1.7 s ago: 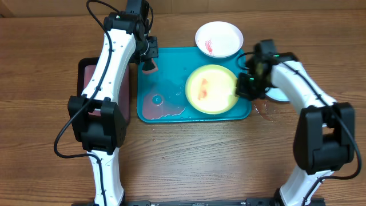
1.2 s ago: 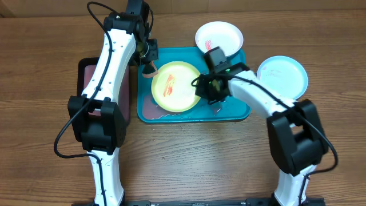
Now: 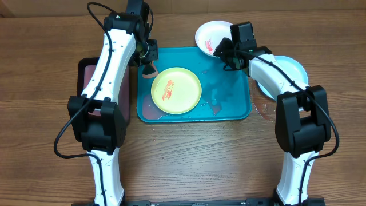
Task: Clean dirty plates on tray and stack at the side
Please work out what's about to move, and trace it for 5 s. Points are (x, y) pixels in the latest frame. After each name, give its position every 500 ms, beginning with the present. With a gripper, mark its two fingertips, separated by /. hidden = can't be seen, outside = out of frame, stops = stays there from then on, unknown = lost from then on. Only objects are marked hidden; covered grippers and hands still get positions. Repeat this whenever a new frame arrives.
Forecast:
white plate: (219, 39) (219, 39) (218, 43) (218, 52) (219, 53) stops
pink and dark green sponge: (149, 71) (149, 71) (149, 71) (149, 71) (151, 73) (152, 75) (153, 75) (162, 87) (174, 97) (169, 99) (159, 97)
robot's left gripper: (148, 62)/(148, 62) (148, 62)/(148, 62) (148, 63)/(148, 63) (148, 63)/(148, 63) (148, 65)/(148, 65) (153, 67)/(153, 67) (153, 66)/(154, 66) (164, 78)/(164, 78) (171, 88)/(171, 88) (163, 91)/(163, 91) (152, 89)/(152, 89)
robot's right gripper: (223, 52)/(235, 59) (228, 53)/(240, 61) (230, 61)/(241, 68) (232, 76)/(242, 82) (223, 80)/(238, 84) (203, 102)/(211, 103) (206, 98)/(207, 98) (207, 96)/(207, 96) (207, 96)/(208, 96) (206, 96)/(206, 96) (203, 102)/(203, 102)

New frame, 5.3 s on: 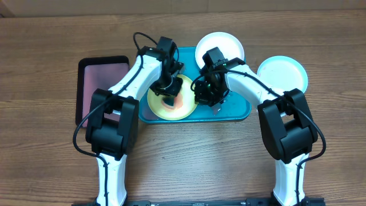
pink and dark green sponge: (170, 101) (177, 95) (165, 99) (163, 100) (165, 100) (167, 100) (172, 87) (169, 84) (164, 83) (159, 82) (154, 70)
robot's left gripper: (175, 95)/(175, 95) (180, 87)/(180, 87) (156, 91)/(156, 91) (190, 97)/(190, 97) (152, 78)/(152, 78) (169, 95)/(169, 95) (178, 77)/(178, 77) (150, 87)/(150, 87) (186, 92)/(187, 92) (156, 81)/(156, 81) (150, 52)/(150, 52)
robot's right gripper: (203, 106)/(203, 106) (201, 108)/(201, 108) (199, 102)/(199, 102) (201, 97)/(201, 97) (200, 97)/(200, 97) (200, 99)/(200, 99) (201, 98)/(201, 98) (200, 98)/(200, 98) (201, 98)/(201, 98) stops

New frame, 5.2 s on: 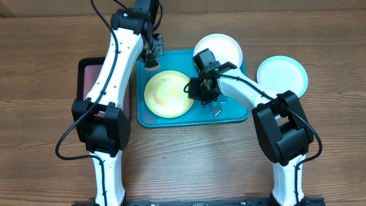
yellow plate: (169, 94) (186, 89) (195, 70) (200, 58) (200, 58) (206, 63) (233, 66) (286, 60) (283, 73) stops
pink and dark green sponge: (152, 65) (154, 71) (154, 73) stops
robot's left gripper: (151, 55)/(151, 55) (153, 62)/(153, 62) (153, 65)/(153, 65) stops
robot's right gripper: (202, 100)/(202, 100) (219, 90)/(219, 90) (230, 72)/(230, 72) (221, 66)/(221, 66) (221, 65)/(221, 65) (235, 76)/(235, 76) (268, 74)/(268, 74) (314, 78)/(314, 78) (311, 92)/(311, 93) (298, 87)/(308, 94) (258, 95)/(266, 97)

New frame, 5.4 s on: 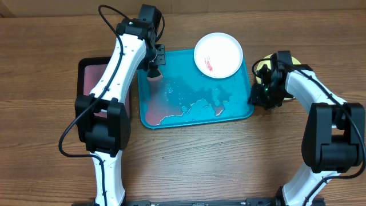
white plate: (218, 55) (219, 54) (220, 53) (219, 52) (217, 52) (218, 53) (221, 54) (221, 54) (217, 61) (209, 73) (206, 80)
teal tray: (195, 88) (194, 84) (192, 81) (191, 80) (191, 82) (192, 83) stops
robot's right gripper: (256, 106)/(264, 106) (258, 108)/(259, 108) (253, 108)/(253, 109) (255, 110)/(255, 110) (256, 105)/(256, 105) (257, 110)/(257, 110) (250, 108)/(268, 109) (244, 65)/(254, 69) (242, 77)/(249, 80) (237, 86)/(238, 86) (225, 96)/(236, 97)

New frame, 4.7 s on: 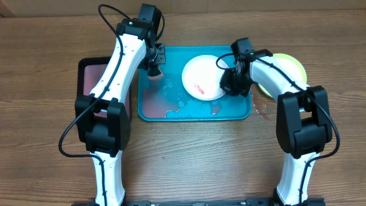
white plate: (206, 77) (206, 80) (206, 81) (203, 81) (193, 84) (183, 88) (183, 88) (183, 87) (182, 87) (183, 87) (185, 85)
pink and dark green sponge: (154, 73) (154, 73) (155, 72) (155, 72) (158, 73) (163, 77) (171, 91) (182, 93) (166, 90) (175, 94) (179, 80)
robot's left gripper: (153, 64)/(154, 64) (153, 64)/(153, 64) (153, 64)/(154, 64) (154, 62)/(154, 62) (159, 63)/(159, 63) (164, 68)/(164, 68) (173, 85)/(173, 85) (184, 82)/(184, 82) (162, 84)/(162, 84) (182, 88)/(182, 88) (169, 74)/(169, 74)
robot's right gripper: (231, 96)/(233, 96) (227, 86)/(239, 84) (234, 79)/(244, 77) (234, 82)/(234, 82) (218, 95)/(218, 95) stops

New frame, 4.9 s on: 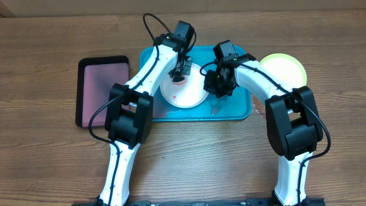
white plate: (185, 85) (185, 84) (186, 84) (186, 84) (185, 85) (180, 87) (184, 86) (184, 87) (184, 89) (183, 90) (183, 92)
pink and dark green sponge: (179, 80) (181, 80) (182, 80) (185, 82) (194, 92) (163, 88) (192, 93) (188, 95) (176, 95) (171, 94) (169, 92)
robot's left gripper: (176, 71)/(177, 71) (171, 88)/(171, 88) (182, 85)/(182, 85) (187, 73)/(187, 73) (196, 84)/(196, 84) (160, 80)/(160, 80) (194, 91)/(194, 91) (178, 76)/(178, 76) (169, 88)/(169, 88) (184, 78)/(184, 78) (164, 84)/(164, 84)

